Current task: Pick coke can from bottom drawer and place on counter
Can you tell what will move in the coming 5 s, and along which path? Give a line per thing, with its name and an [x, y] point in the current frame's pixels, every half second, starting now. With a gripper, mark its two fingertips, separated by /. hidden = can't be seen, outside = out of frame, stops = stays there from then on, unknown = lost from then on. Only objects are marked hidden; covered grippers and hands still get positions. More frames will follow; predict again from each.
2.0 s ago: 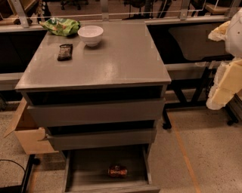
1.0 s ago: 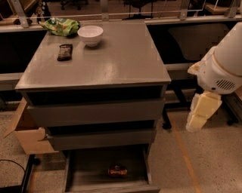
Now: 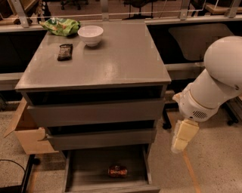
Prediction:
robot gripper with yellow fingers: [175, 151]/[173, 98] [167, 157]/[167, 108] [154, 165]/[159, 121] [149, 168]/[155, 126] [143, 172]/[151, 132] [138, 180]/[145, 141] [134, 185]/[140, 147] [131, 185]/[137, 149] [128, 185]/[134, 151] [124, 185]/[131, 153] [120, 185]/[126, 154]

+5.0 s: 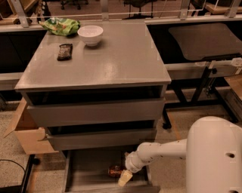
robot gripper with yellow fingers: [120, 185]/[126, 154] [117, 185]/[122, 155] [115, 184]/[121, 156] [115, 184]/[122, 156] [115, 183]/[121, 159] [115, 181]/[119, 162] [115, 179]/[118, 165] [115, 178]/[117, 166] [116, 178]/[117, 165] [117, 178]/[117, 164] [118, 178]/[118, 164]

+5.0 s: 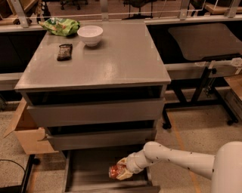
red coke can: [119, 171] [120, 169] [120, 166] [122, 162] [126, 153] [130, 144] [131, 141] [131, 130] [130, 115] [130, 97] [129, 92]
robot gripper with yellow fingers: [118, 178]/[118, 164] [119, 176]/[117, 161] [119, 174]/[117, 158] [121, 170]/[119, 153] [125, 162]/[122, 144] [129, 154]/[126, 135] [131, 151]/[127, 132] [130, 140]/[126, 120] [130, 125]/[124, 105] [131, 107]/[124, 87] [130, 102]/[123, 81]

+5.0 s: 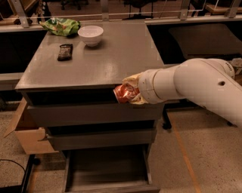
red coke can: [129, 92] [127, 79] [124, 66] [123, 59] [122, 56] [121, 55] [119, 54] [118, 54] [117, 55] [117, 56] [121, 60]
robot gripper with yellow fingers: [130, 102]/[123, 81] [129, 89]/[121, 68] [126, 77]/[118, 55] [126, 69]/[117, 49] [124, 65]/[115, 47] [122, 62]/[114, 46] [119, 62]/[112, 46] [118, 62]/[111, 46] [117, 62]/[110, 46] [118, 65]/[109, 43] [125, 74]/[107, 32]

